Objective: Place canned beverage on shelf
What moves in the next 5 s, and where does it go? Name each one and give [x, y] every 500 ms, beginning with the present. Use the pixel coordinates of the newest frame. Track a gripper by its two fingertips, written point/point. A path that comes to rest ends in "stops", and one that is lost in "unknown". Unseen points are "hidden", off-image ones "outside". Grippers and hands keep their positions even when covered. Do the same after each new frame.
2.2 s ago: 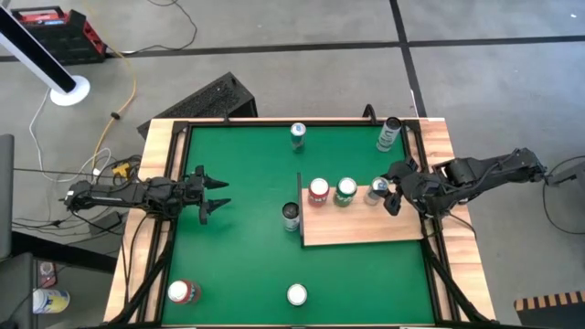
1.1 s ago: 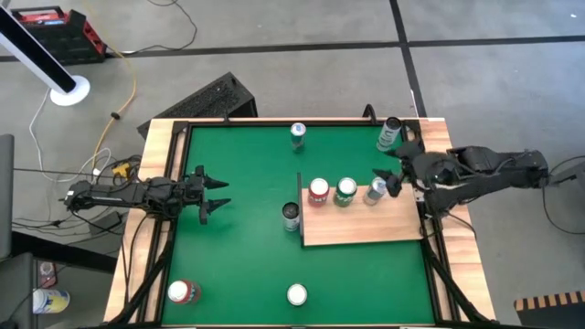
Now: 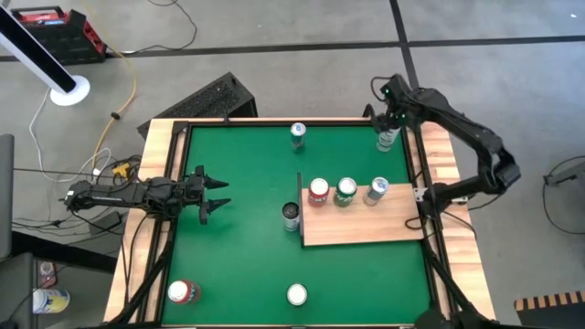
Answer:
tall silver can with black top: [388, 134] [388, 134] [388, 134] [386, 136] [384, 148] [400, 166] [403, 182] [404, 185] stops
robot's right gripper: [382, 123]/[402, 117] [381, 125]/[400, 119] [382, 128]/[398, 122] [381, 124]/[394, 119] [383, 142]/[396, 133] [400, 164]/[412, 155] [406, 179]/[417, 169] [407, 181]/[417, 170] [405, 186]/[418, 172] [406, 186]/[418, 172] [399, 176]/[409, 160]

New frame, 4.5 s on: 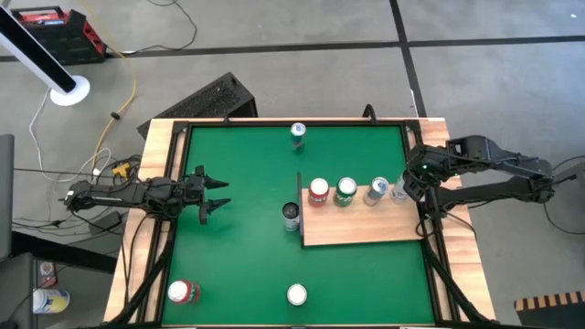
robot's left gripper: [229, 186]/[231, 200] [229, 186]/[231, 200] [229, 186]/[231, 200] [229, 186]/[231, 199] [229, 186]/[231, 199] [230, 185]/[231, 199] [229, 180]/[230, 189] [228, 198]/[224, 210] [211, 259]/[204, 277] [182, 286]/[176, 305] [185, 289]/[176, 307]
robot's right gripper: [406, 186]/[418, 172] [399, 176]/[409, 160] [360, 168]/[367, 150] [320, 161]/[326, 144] [323, 217]/[318, 194] [333, 244]/[323, 220] [331, 256]/[322, 231] [318, 259]/[311, 234] [311, 256]/[305, 230] [308, 253]/[302, 227] [306, 249]/[302, 224]

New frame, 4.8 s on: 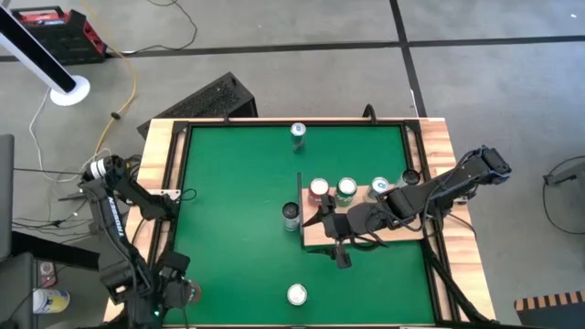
red soda can: [185, 292] [185, 292] [185, 292] [185, 292] [186, 292] [187, 292] [198, 291] [242, 268] [295, 245] [319, 234] [331, 225]
robot's left gripper: [183, 288]/[174, 306] [193, 288]/[183, 306] [192, 279]/[180, 304] [183, 275]/[171, 301] [186, 279]/[172, 303] [193, 280]/[178, 304] [197, 280]/[187, 298] [242, 256]/[232, 276] [295, 226]/[282, 245] [327, 219]/[313, 233] [336, 216]/[320, 227]
robot's right gripper: [307, 253]/[302, 227] [305, 248]/[302, 222] [304, 245]/[301, 220] [304, 245]/[301, 220] [303, 242]/[300, 217] [304, 244]/[301, 219] [308, 254]/[304, 228] [324, 245]/[320, 219] [353, 226]/[349, 200] [371, 215]/[366, 189] [372, 213]/[368, 187]

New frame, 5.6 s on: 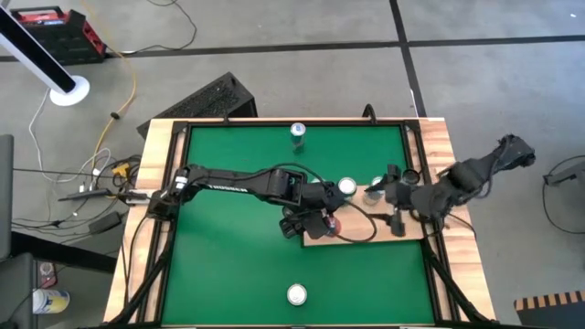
robot's left gripper: [332, 216]/[316, 226] [332, 213]/[316, 224] [331, 213]/[316, 225] [332, 216]/[316, 227] [335, 219]/[319, 230] [336, 220]/[319, 231] [335, 211]/[317, 226] [288, 184]/[275, 208] [256, 167]/[247, 194] [259, 167]/[253, 194] [259, 166]/[254, 193]
robot's right gripper: [365, 215]/[365, 191] [340, 230]/[342, 205] [329, 236]/[330, 209] [324, 234]/[325, 207] [325, 237]/[324, 210] [324, 236]/[322, 213] [326, 235]/[325, 213] [326, 237]/[325, 215] [324, 240]/[324, 218] [314, 230]/[318, 210] [314, 233]/[317, 211]

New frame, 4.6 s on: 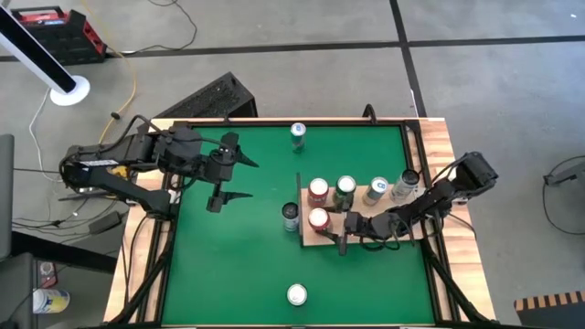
robot's left gripper: [259, 166]/[254, 193] [260, 166]/[254, 193] [260, 166]/[254, 194] [256, 169]/[251, 195] [243, 170]/[243, 194] [233, 167]/[238, 188] [234, 173]/[239, 192] [235, 176]/[240, 195] [233, 184]/[237, 203] stops
robot's right gripper: [314, 230]/[318, 209] [314, 234]/[317, 210] [315, 236]/[318, 211] [321, 227]/[324, 201] [328, 234]/[331, 210] [328, 233]/[334, 213] [326, 232]/[335, 210] [322, 232]/[332, 210] [320, 232]/[330, 210] [319, 232]/[328, 211] [321, 230]/[326, 214]

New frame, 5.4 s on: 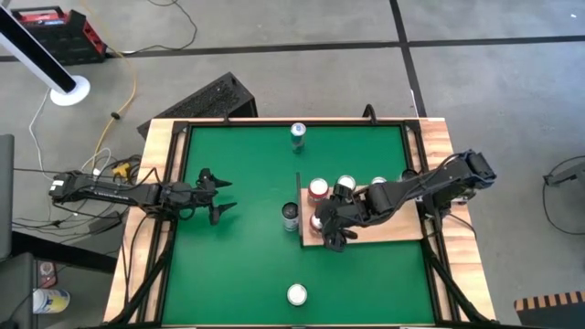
robot's right gripper: [321, 228]/[324, 211] [321, 229]/[324, 212] [325, 232]/[329, 211] [325, 235]/[328, 210] [321, 234]/[324, 210] [328, 232]/[332, 209] [338, 231]/[340, 212] [338, 223]/[338, 221] [335, 221]/[335, 220] [339, 221]/[339, 220] [344, 179]/[344, 179]

